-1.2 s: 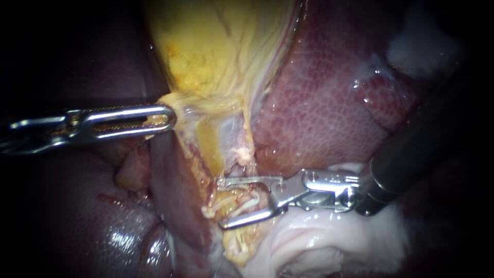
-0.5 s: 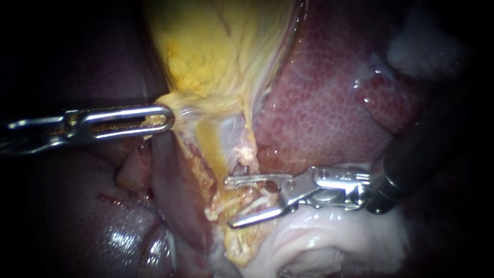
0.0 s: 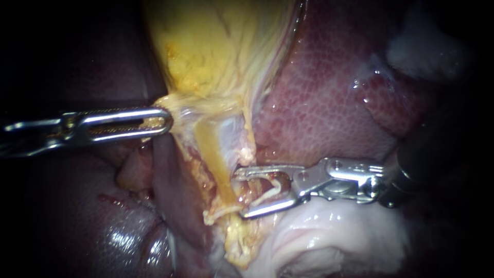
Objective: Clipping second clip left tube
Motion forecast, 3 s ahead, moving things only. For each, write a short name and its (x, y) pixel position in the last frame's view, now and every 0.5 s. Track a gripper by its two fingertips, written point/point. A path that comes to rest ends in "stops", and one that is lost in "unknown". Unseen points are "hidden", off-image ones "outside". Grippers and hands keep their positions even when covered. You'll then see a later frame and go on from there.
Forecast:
white surgical clip: (262, 190) (246, 208) (237, 219) (222, 217) (230, 204) (220, 216) (211, 221)
white surgical clip: (222, 212) (220, 217) (213, 222) (204, 220) (213, 213) (211, 218) (209, 226)
yellow duct tube: (218, 168) (217, 171) (212, 173) (207, 172) (215, 169) (215, 171) (214, 174)
right gripper: (235, 172)/(241, 215) (220, 189)/(225, 234) (212, 201)/(215, 247) (198, 200)/(198, 244) (202, 189)/(206, 228) (190, 201)/(199, 241) (185, 220)/(189, 234)

